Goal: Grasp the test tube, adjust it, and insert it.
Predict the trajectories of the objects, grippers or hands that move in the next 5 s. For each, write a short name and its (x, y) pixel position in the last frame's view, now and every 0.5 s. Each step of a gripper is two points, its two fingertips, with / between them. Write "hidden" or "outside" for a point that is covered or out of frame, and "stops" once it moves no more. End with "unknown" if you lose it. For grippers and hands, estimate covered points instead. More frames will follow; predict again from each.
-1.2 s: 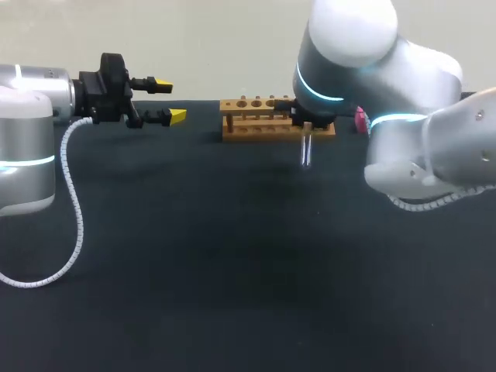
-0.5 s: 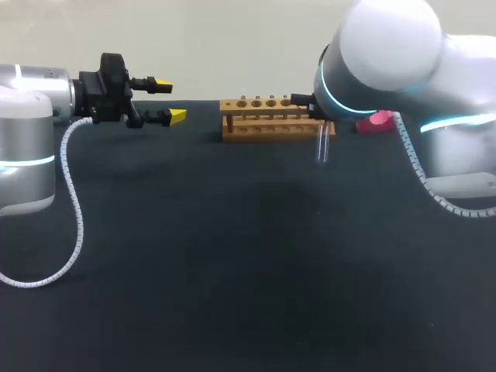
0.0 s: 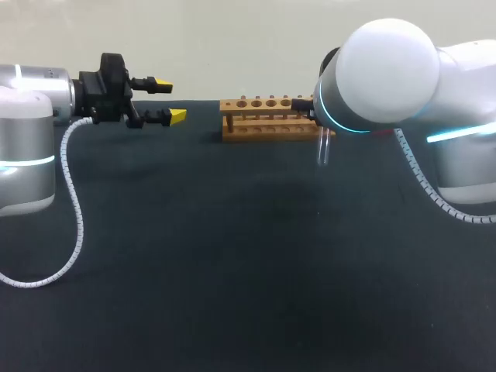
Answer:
clear glass test tube: (327, 112) (327, 113) (327, 114) (326, 114) (326, 114) (332, 87) (319, 67) (309, 60) (304, 59) (304, 61) (306, 62)
right gripper: (321, 109)/(334, 111) (321, 109)/(334, 111) (321, 110)/(334, 111) (320, 110)/(333, 112) (320, 110)/(333, 112) (325, 81)/(339, 84) (312, 62)/(326, 64) (302, 55)/(316, 57) (297, 53)/(311, 54) (298, 55)/(312, 56) (299, 57)/(313, 58)

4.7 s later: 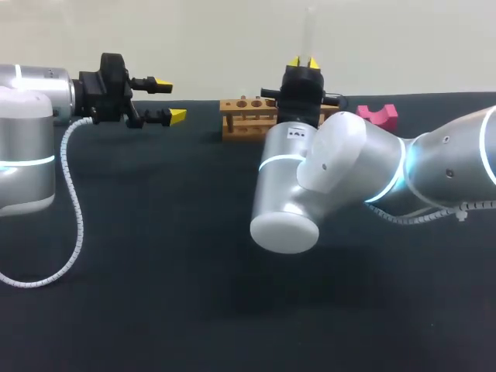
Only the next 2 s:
clear glass test tube: (305, 62) (307, 63) (308, 68) (305, 75) (304, 81)
right gripper: (298, 57)/(312, 57) (300, 57)/(314, 58) (301, 62)/(315, 64) (299, 70)/(312, 71) (297, 76)/(311, 77)

